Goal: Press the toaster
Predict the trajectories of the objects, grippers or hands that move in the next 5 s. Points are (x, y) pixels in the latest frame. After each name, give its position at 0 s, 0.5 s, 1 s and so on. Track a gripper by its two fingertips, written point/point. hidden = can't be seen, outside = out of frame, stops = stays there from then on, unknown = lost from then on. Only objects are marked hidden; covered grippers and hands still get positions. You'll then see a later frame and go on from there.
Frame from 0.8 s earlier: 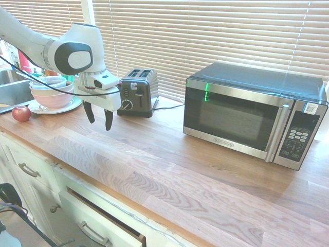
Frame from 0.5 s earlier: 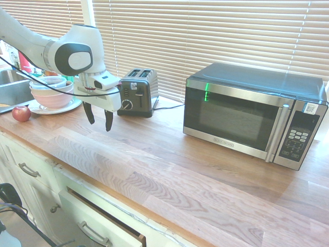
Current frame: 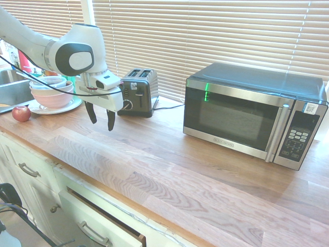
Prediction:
gripper: (110, 129)/(95, 122) (118, 114)/(102, 109) (129, 93)/(113, 90) (141, 89)/(125, 87) (141, 89)/(125, 87) (140, 88)/(125, 86) (137, 86)/(128, 84) (138, 88)/(134, 87) (137, 90)/(137, 89) (137, 89)/(137, 89) (141, 96)/(141, 96)

